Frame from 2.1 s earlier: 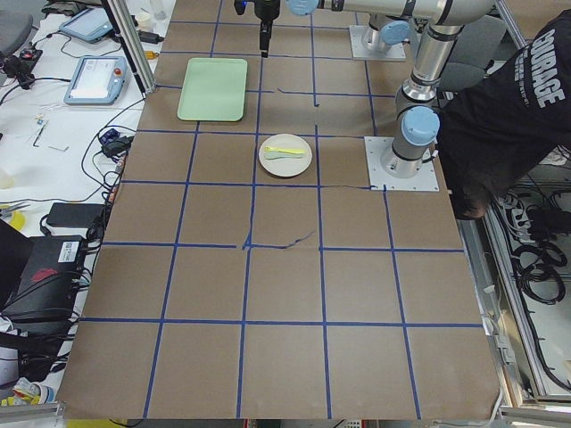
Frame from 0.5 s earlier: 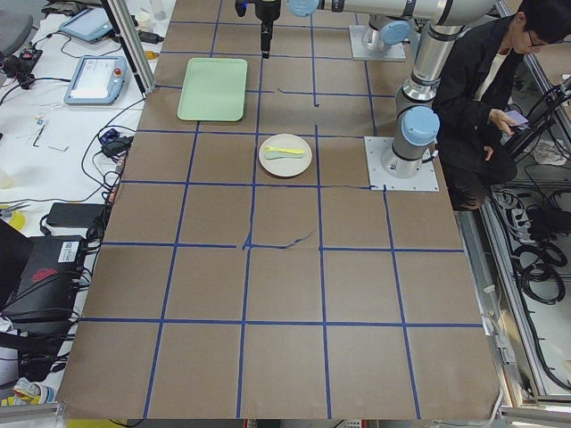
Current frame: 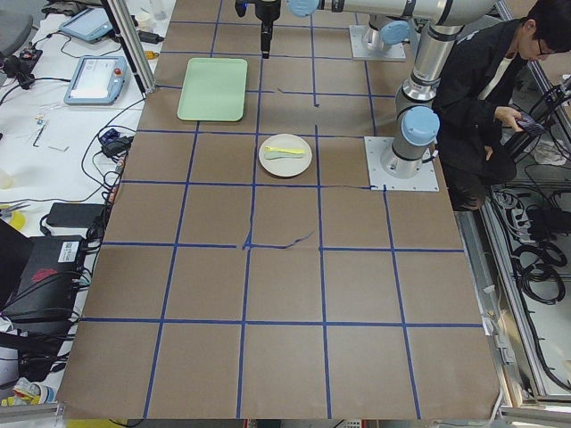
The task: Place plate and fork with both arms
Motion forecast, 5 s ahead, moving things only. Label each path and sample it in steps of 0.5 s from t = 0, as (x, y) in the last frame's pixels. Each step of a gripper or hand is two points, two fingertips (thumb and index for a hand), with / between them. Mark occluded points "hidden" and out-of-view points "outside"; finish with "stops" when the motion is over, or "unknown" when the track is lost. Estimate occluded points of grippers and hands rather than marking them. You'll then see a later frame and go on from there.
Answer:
cream round plate: (285, 155) (285, 155) (285, 155) (285, 155) (279, 148) (272, 141) hidden hidden (214, 83) stops
yellow plastic fork: (285, 150) (285, 150) (285, 150) (285, 150) (278, 143) (272, 136) hidden hidden hidden hidden hidden
pale green spoon: (283, 156) (283, 156) (283, 156) (283, 156) (277, 149) (271, 143) hidden hidden hidden hidden hidden
human hand on the left: (522, 117)/(522, 129) (531, 106)/(536, 119) (531, 107)/(536, 120) (530, 109)/(534, 122) (531, 110)/(533, 124) (530, 109)/(530, 122) (507, 74)/(512, 88) (483, 40)/(494, 53) (480, 33)/(491, 46) stops
human hand on the right: (487, 153)/(487, 160) (487, 153)/(487, 160) (493, 140)/(491, 149) (499, 126)/(496, 136) outside outside outside (483, 116)/(486, 120) (487, 117)/(491, 123) stops
robot's left gripper: (266, 59)/(268, 41) (263, 78)/(265, 60) (270, 154)/(272, 137) (283, 183)/(284, 170) (284, 181)/(284, 178) (266, 158)/(266, 157) (229, 112)/(229, 111) (210, 97)/(210, 96) (212, 102)/(212, 101) (212, 100)/(214, 88) (240, 88)/(242, 71)

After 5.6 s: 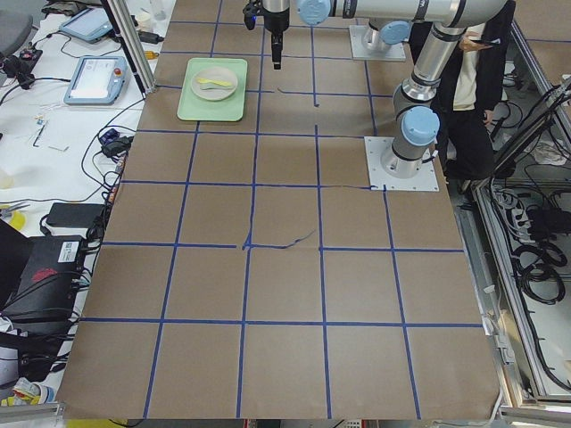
robot's right gripper: outside (257, 9)/outside (219, 47)/(222, 35) (213, 73)/(216, 62) (214, 79)/(217, 69) (216, 80)/(219, 70) (219, 83)/(221, 74) (219, 85)/(222, 76) (220, 87)/(222, 79) stops

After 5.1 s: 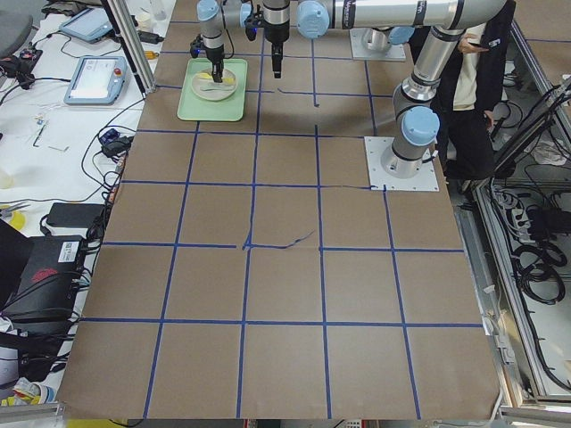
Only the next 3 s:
yellow plastic fork: (214, 78) (214, 72) (215, 64) (217, 60) (219, 65) stops
robot's right gripper: (221, 84)/(222, 82) (222, 81)/(222, 79) (222, 70)/(222, 68) (224, 64)/(225, 62) (225, 68)/(225, 64) (231, 54)/(231, 42) (258, 10)/outside

